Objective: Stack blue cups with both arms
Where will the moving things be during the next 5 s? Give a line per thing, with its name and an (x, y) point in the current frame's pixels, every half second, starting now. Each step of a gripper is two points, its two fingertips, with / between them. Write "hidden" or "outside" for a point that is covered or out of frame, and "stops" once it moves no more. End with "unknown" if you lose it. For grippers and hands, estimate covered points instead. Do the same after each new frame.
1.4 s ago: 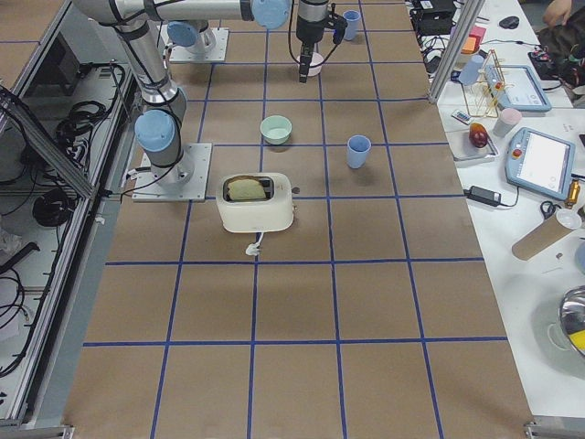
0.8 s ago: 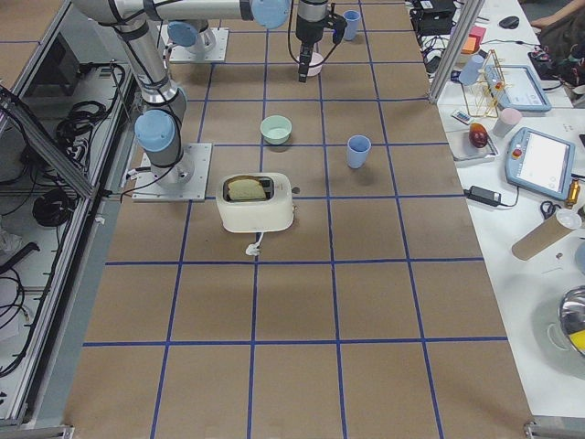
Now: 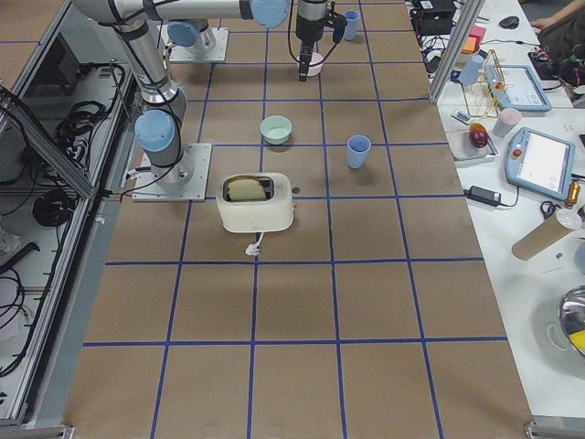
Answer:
blue cup: (358, 152) (358, 152) (358, 152) (358, 152) (358, 152) (358, 152) (357, 153) (356, 152) (355, 151) (354, 147) (357, 115)
blue cup: (350, 25) (350, 25) (350, 25) hidden hidden hidden (337, 72) (338, 74) (340, 76) (341, 78) (346, 83)
left gripper: (303, 81)/(303, 72) (304, 82)/(305, 73) (312, 87)/(312, 78) (334, 103)/(334, 93) (341, 121)/(342, 111) (347, 140)/(348, 128) (353, 158)/(355, 146) (354, 159)/(356, 148) (354, 158)/(356, 147) (355, 154)/(357, 144) (355, 122)/(357, 112)
right gripper: outside outside (351, 16)/(351, 8) outside outside outside (346, 63)/(343, 58) (349, 63)/(345, 56) (352, 64)/(347, 55) (355, 64)/(349, 54) outside

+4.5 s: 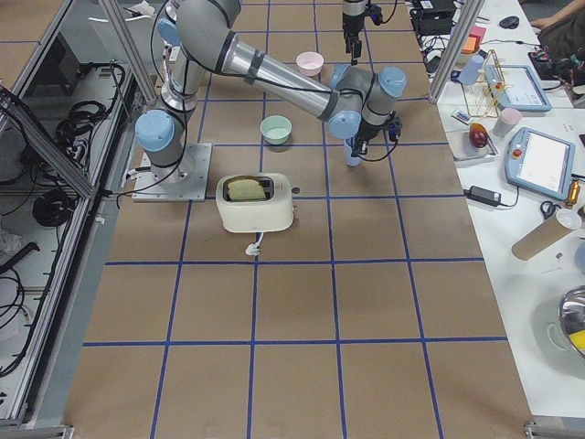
blue cup: (354, 150) (356, 118) (359, 86) (358, 67) (355, 62) (355, 64) (355, 67) (354, 74) (354, 79) stops
blue cup: (341, 78) (345, 82) (350, 87) stops
left gripper: (355, 156)/(356, 146) (355, 125)/(357, 115) (355, 93)/(357, 83) (353, 73)/(355, 63) (349, 65)/(352, 57) (350, 67)/(352, 59) (350, 70)/(353, 61) (350, 73)/(352, 64) (352, 77)/(354, 67) (357, 81)/(358, 71) (343, 82)/(344, 72)

